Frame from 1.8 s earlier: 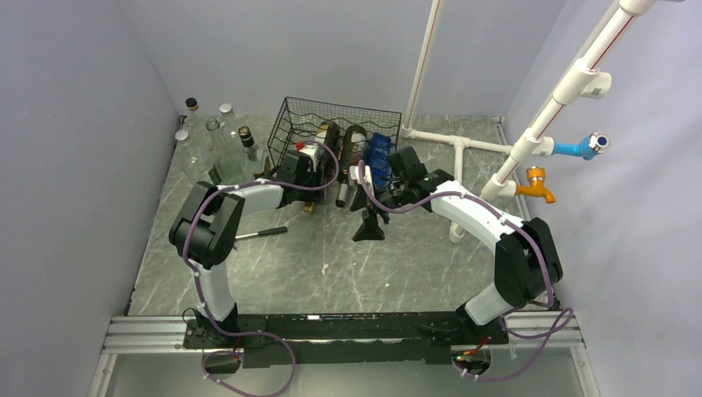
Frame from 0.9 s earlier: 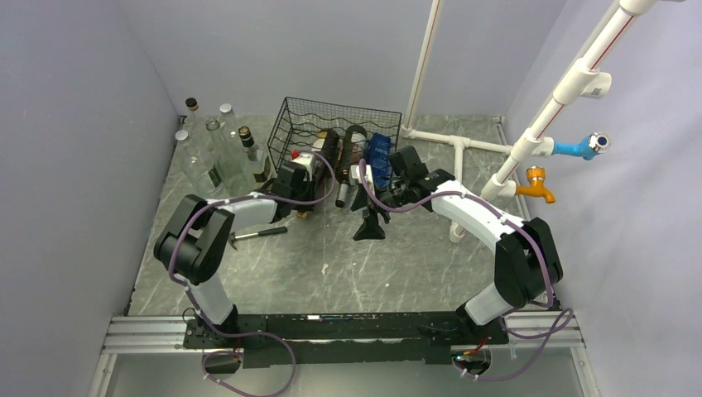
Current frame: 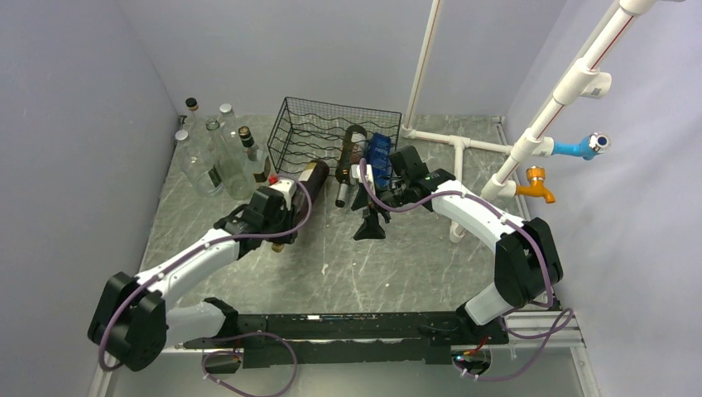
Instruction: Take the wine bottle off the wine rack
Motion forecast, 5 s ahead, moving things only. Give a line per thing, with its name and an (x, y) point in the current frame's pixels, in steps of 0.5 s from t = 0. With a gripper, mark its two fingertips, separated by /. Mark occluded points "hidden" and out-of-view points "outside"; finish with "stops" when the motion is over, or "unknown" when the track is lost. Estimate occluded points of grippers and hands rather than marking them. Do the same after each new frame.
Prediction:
brown wine bottle with gold foil: (301, 200) (289, 217) (292, 226) (298, 232) (305, 239) (312, 244) (322, 246) (330, 248) (334, 249) stops
robot's left gripper: (286, 231)/(296, 233) (275, 249)/(285, 250) (277, 257)/(287, 258) (281, 265)/(291, 265) (284, 271)/(293, 272) (292, 274)/(301, 274) (304, 271)/(313, 272) (312, 269)/(321, 270) stops
robot's right gripper: (354, 237)/(352, 209) (353, 237)/(351, 209) (358, 247)/(350, 216) (359, 247)/(350, 213) (359, 247)/(350, 212) (354, 253)/(343, 217) (348, 262)/(335, 227) (338, 271)/(325, 236) (329, 271)/(318, 240) (321, 268)/(314, 245) (320, 268)/(313, 245)

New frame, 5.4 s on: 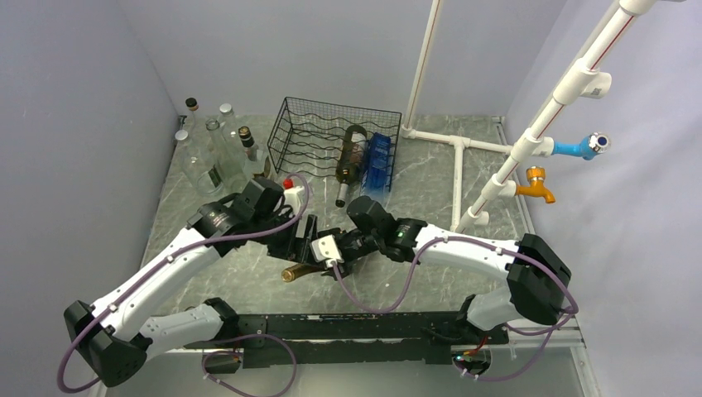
brown wine bottle with gold foil: (337, 257) (339, 259) (343, 256) (352, 255) (357, 254) (352, 252) (335, 245) (318, 239) (289, 234) (276, 231) (270, 221)
robot's left gripper: (301, 259)/(324, 264) (302, 246)/(326, 252) (283, 230)/(311, 236) (278, 250)/(300, 244) (297, 250)/(310, 236) (304, 241)/(307, 237) (299, 232)/(303, 228) (275, 212)/(283, 210) (257, 200)/(267, 200) (264, 191)/(275, 194) (258, 178)/(269, 181)
robot's right gripper: (321, 273)/(313, 250) (325, 272)/(317, 250) (328, 269)/(322, 247) (334, 265)/(331, 243) (335, 265)/(333, 244) (335, 261)/(334, 241) (332, 259)/(332, 227) (345, 241)/(341, 206) stops

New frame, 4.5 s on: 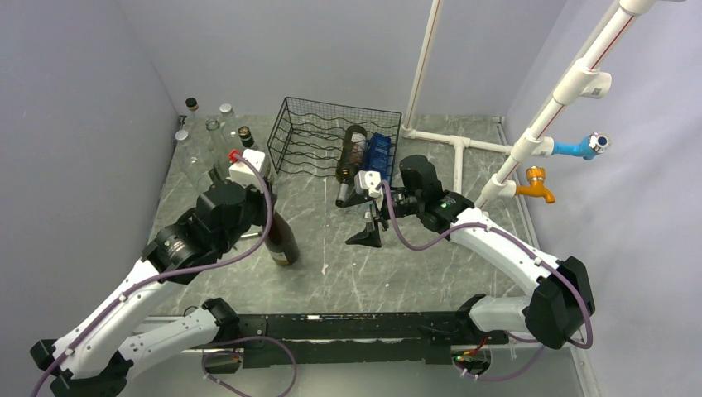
brown wine bottle with gold foil: (276, 231) (271, 222) (259, 208) (239, 194) (218, 187) (204, 189) (200, 188) stops
robot's left gripper: (264, 191)/(275, 194) (258, 179)/(269, 182) (243, 162)/(255, 164) (218, 148)/(229, 148) (190, 140)/(202, 138) (179, 145)/(190, 143) (149, 127)/(185, 117) (165, 132)/(204, 123) (216, 161)/(246, 162) (276, 176)/(301, 181) (303, 184)/(331, 188)
robot's right gripper: (346, 241)/(342, 206) (346, 241)/(343, 206) (346, 241)/(343, 206) (346, 241)/(343, 206) (346, 241)/(343, 206) (347, 239)/(344, 205) (348, 238)/(346, 203) (351, 241)/(347, 207) (354, 242)/(350, 209) (357, 242)/(353, 210) (359, 238)/(357, 206)

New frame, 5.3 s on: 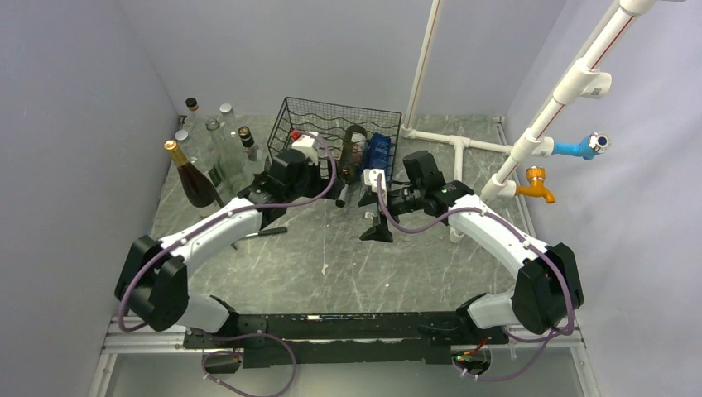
dark green wine bottle: (350, 160) (350, 160) (350, 160) (350, 160) (350, 160) (347, 165) (341, 173) (334, 182) (325, 191) (322, 204) (323, 220)
robot's left gripper: (316, 180)/(343, 184) (321, 186)/(348, 190) (328, 191)/(350, 193) (336, 192)/(352, 193) (340, 194)/(354, 194) (345, 195)/(352, 195) (335, 203)/(343, 203) (325, 215)/(332, 215) (314, 226)/(322, 227) (310, 235)/(318, 236) (304, 256)/(312, 257)

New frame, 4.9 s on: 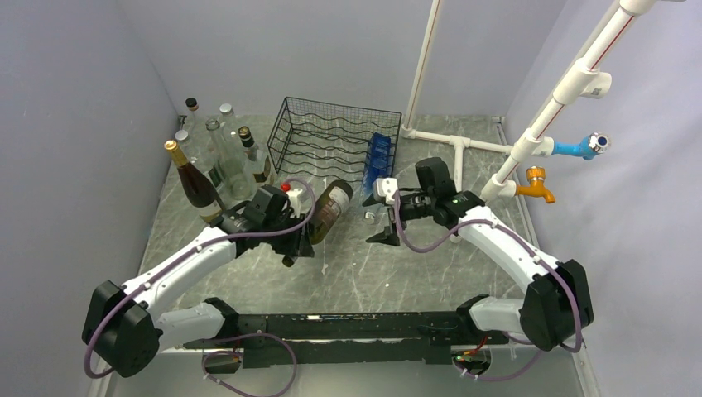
dark green wine bottle: (322, 217) (327, 238) (331, 251) (336, 256) (340, 260) (343, 264) (346, 261) (349, 252) (354, 242) (358, 233) (359, 232)
robot's left gripper: (305, 252)/(313, 253) (306, 275)/(314, 276) (310, 284)/(317, 286) (315, 287)/(321, 288) (317, 287)/(323, 288) (316, 281)/(331, 284) (309, 263)/(328, 271) (291, 227)/(315, 238) (293, 215)/(313, 229) (299, 213)/(318, 228) (311, 210)/(327, 222)
robot's right gripper: (366, 240)/(363, 205) (358, 259)/(348, 224) (351, 268)/(338, 234) (348, 272)/(333, 241) (345, 267)/(334, 243) (353, 275)/(341, 251) (356, 272)/(345, 247) (360, 267)/(350, 241) (360, 256)/(354, 230) stops

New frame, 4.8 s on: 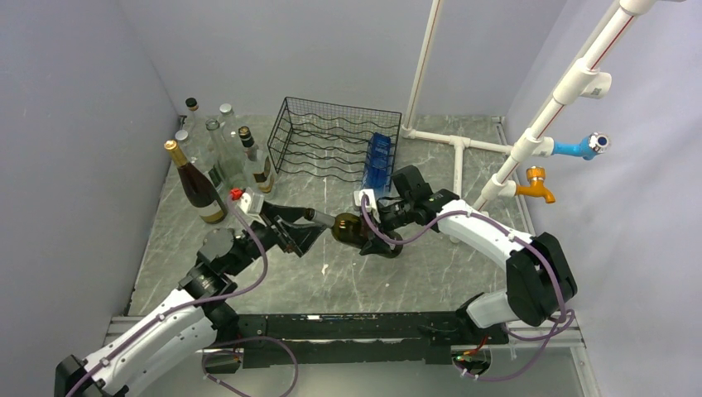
dark green wine bottle: (359, 232) (359, 231) (359, 231) (359, 231) (353, 230) (340, 228) (328, 226) (312, 220) (293, 212) (273, 205) (258, 198)
robot's left gripper: (307, 210)/(325, 224) (315, 209)/(330, 219) (324, 208)/(336, 215) (329, 208)/(339, 214) (334, 209)/(339, 212) (329, 211)/(335, 214) (313, 205)/(320, 209) (302, 206)/(309, 210) (288, 193)/(297, 197) (264, 183)/(273, 186) (244, 177)/(254, 178)

